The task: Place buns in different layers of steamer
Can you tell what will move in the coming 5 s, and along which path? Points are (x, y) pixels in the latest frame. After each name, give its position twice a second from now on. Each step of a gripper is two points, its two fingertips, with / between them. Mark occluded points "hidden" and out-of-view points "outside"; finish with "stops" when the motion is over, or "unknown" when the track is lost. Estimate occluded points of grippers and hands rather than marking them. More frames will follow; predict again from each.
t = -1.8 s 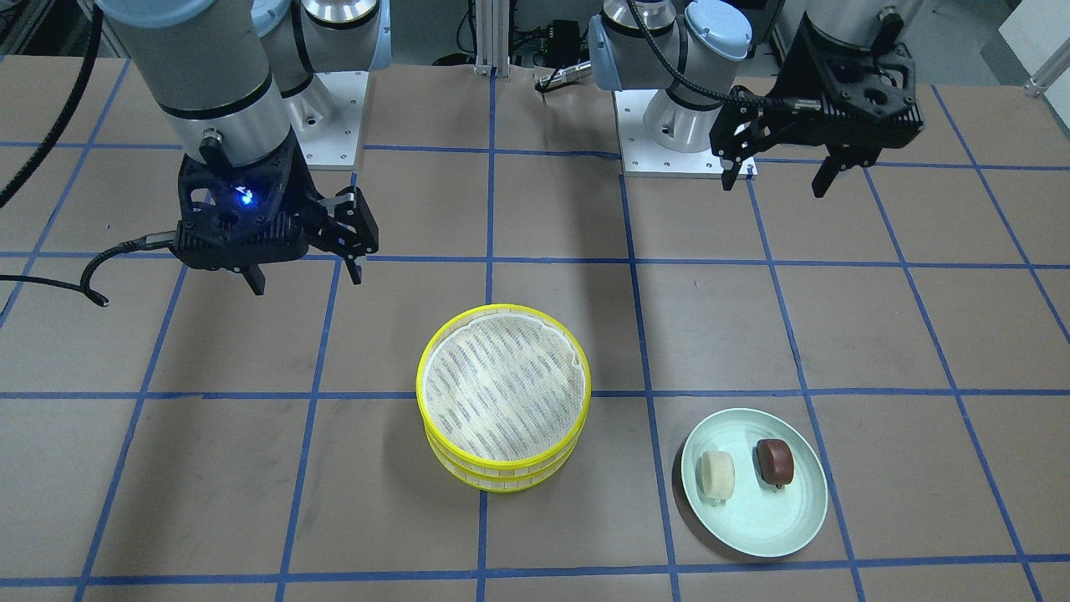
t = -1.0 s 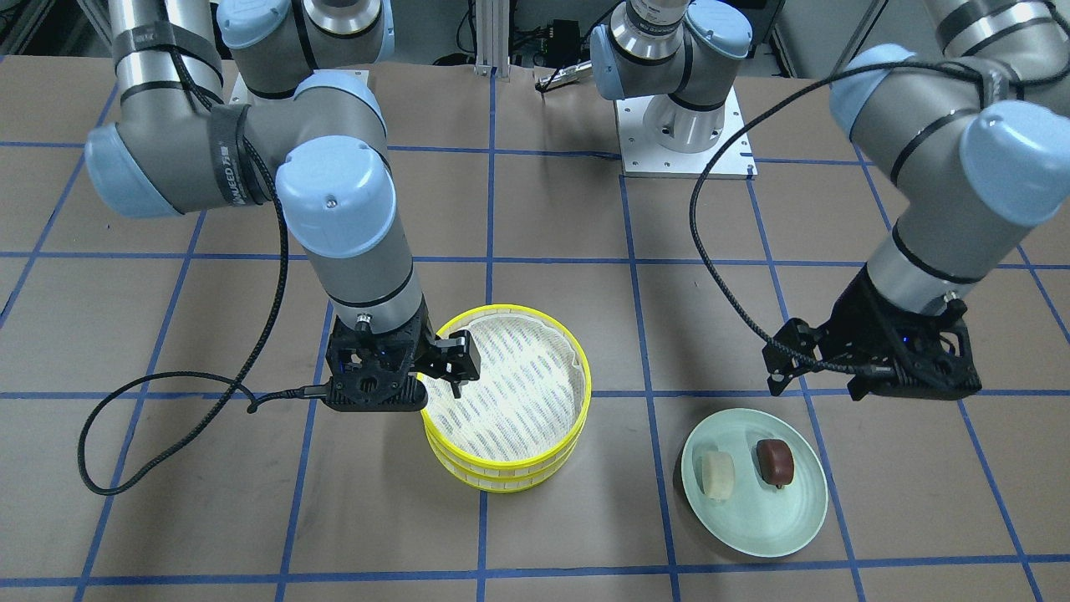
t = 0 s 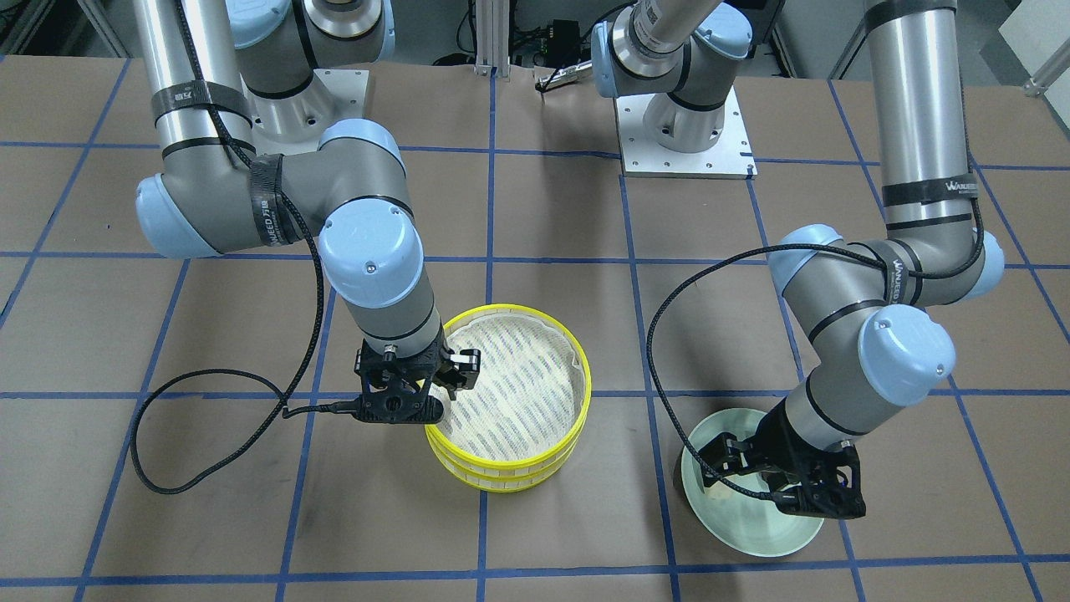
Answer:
yellow-rimmed steamer layer: (503, 390) (451, 371) (399, 352) (339, 335) (261, 320) (183, 305) (152, 299) (152, 297) (152, 296) (152, 296) (214, 300)
white bun: (717, 475) (720, 476) (723, 477) (710, 473) (659, 457) (607, 441) hidden hidden hidden (535, 411) (535, 411)
robot's left gripper: (769, 485)/(708, 480) (750, 481)/(696, 476) (741, 474)/(702, 471) (735, 473)/(729, 473) (741, 471)/(733, 470) (624, 439)/(618, 438) (562, 405)/(556, 404) (527, 390)/(520, 388) (548, 400)/(497, 388) (563, 404)/(496, 388) (694, 424)/(623, 407)
robot's right gripper: (452, 391)/(409, 390) (429, 379)/(421, 379) (386, 347)/(379, 347) (201, 325)/(194, 326) (61, 298)/(52, 298) (50, 302)/(41, 303) (51, 300)/(43, 301) (52, 299)/(43, 300) (50, 297)/(42, 298) (51, 295)/(43, 296) (66, 289)/(58, 290)

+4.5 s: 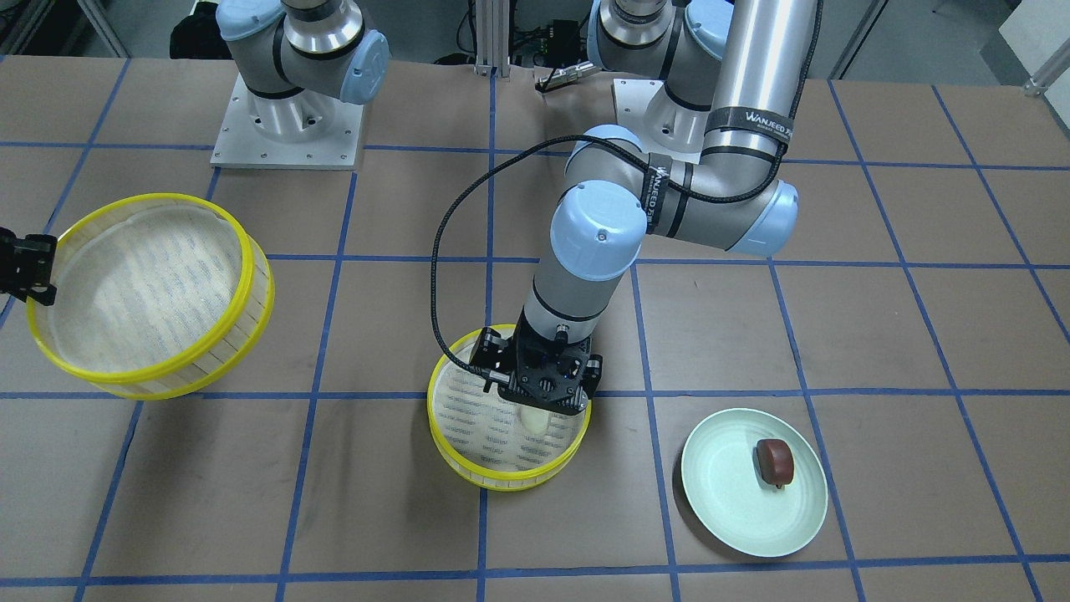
yellow-rimmed steamer layer: (152, 296) (219, 301) (286, 306) (370, 331) (468, 374) (490, 382) (497, 382) (503, 383) (504, 386) (509, 386) (515, 386)
brown bun: (774, 462) (774, 462) (774, 462) (774, 462) (774, 462) (774, 462) (774, 462) (775, 462) (786, 459) (800, 434) (813, 408)
robot's left gripper: (567, 404)/(500, 389) (707, 425)/(636, 409) (836, 433)/(761, 420) (827, 438)/(761, 431) (807, 451)/(750, 446) (802, 460)/(745, 455) (794, 457)/(742, 453) (780, 458)/(763, 456) (791, 451)/(779, 450) (807, 419)/(798, 419) (815, 399)/(806, 398)
robot's right gripper: (52, 295)/(43, 296) (69, 289)/(61, 289) (156, 287)/(147, 287) (282, 328)/(274, 328) (386, 367)/(379, 367) (406, 376)/(399, 376) (416, 371)/(409, 371) (418, 369)/(411, 369) (421, 371)/(414, 370) (436, 367)/(429, 366) (432, 375)/(426, 374)

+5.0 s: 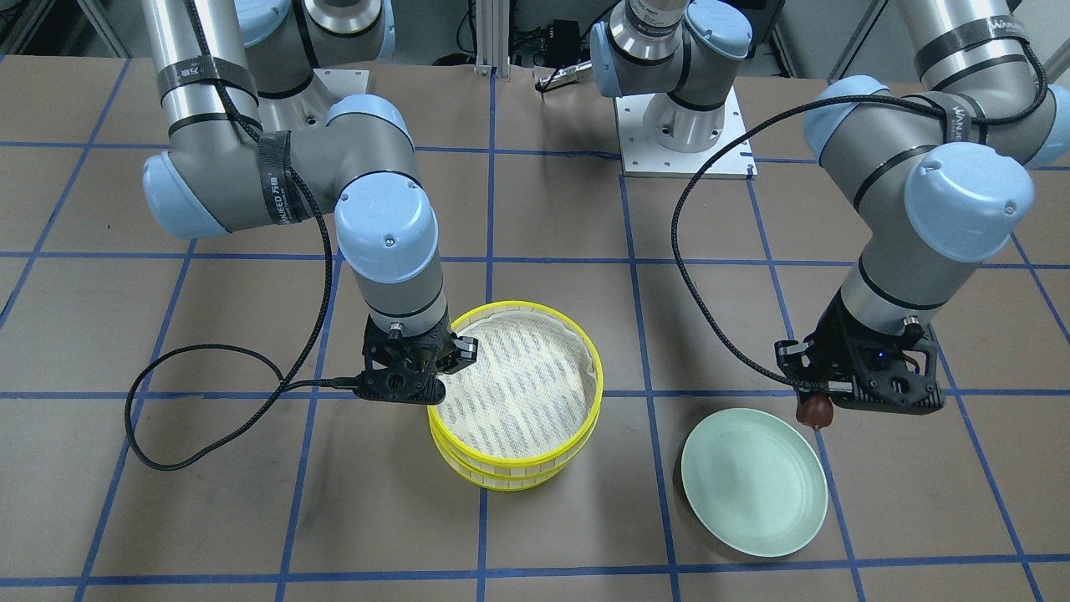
brown bun: (814, 406) (811, 409) (808, 412) (781, 411) (747, 408) (673, 399) (536, 377) (502, 373) (468, 369) (448, 366) (448, 366)
robot's left gripper: (815, 398)/(806, 398) (812, 400)/(803, 399) (809, 402)/(800, 402) (808, 403)/(799, 403) (769, 401)/(760, 401) (616, 378)/(607, 377) (527, 367)/(516, 366) (544, 368)/(486, 363) (557, 369)/(486, 362) (677, 383)/(603, 375) (796, 324)/(715, 322)
robot's right gripper: (432, 375)/(425, 375) (428, 375)/(421, 375) (428, 375)/(420, 374) (445, 374)/(406, 371) (373, 330)/(297, 329) (261, 197)/(167, 201) (274, 183)/(181, 190) (274, 187)/(181, 195) (275, 188)/(182, 195) (274, 188)/(181, 195) (275, 199)/(182, 205)

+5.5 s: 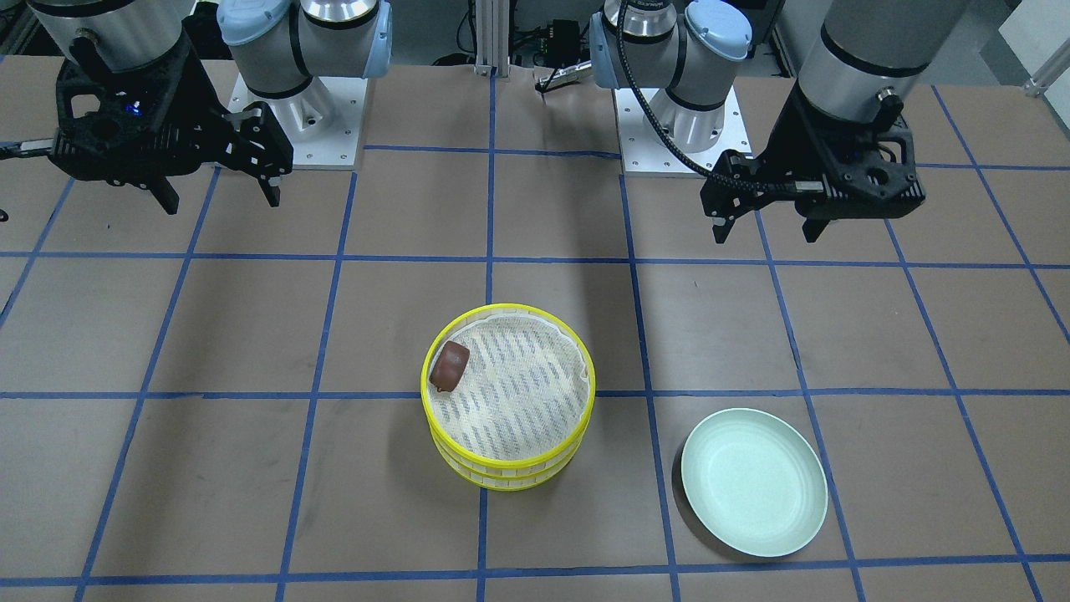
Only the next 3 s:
robot's right gripper: (273, 203)/(181, 209) (272, 206)/(178, 212) (272, 208)/(178, 215) (288, 203)/(197, 212) (279, 211)/(187, 220) (266, 225)/(170, 234) (263, 228)/(167, 236)

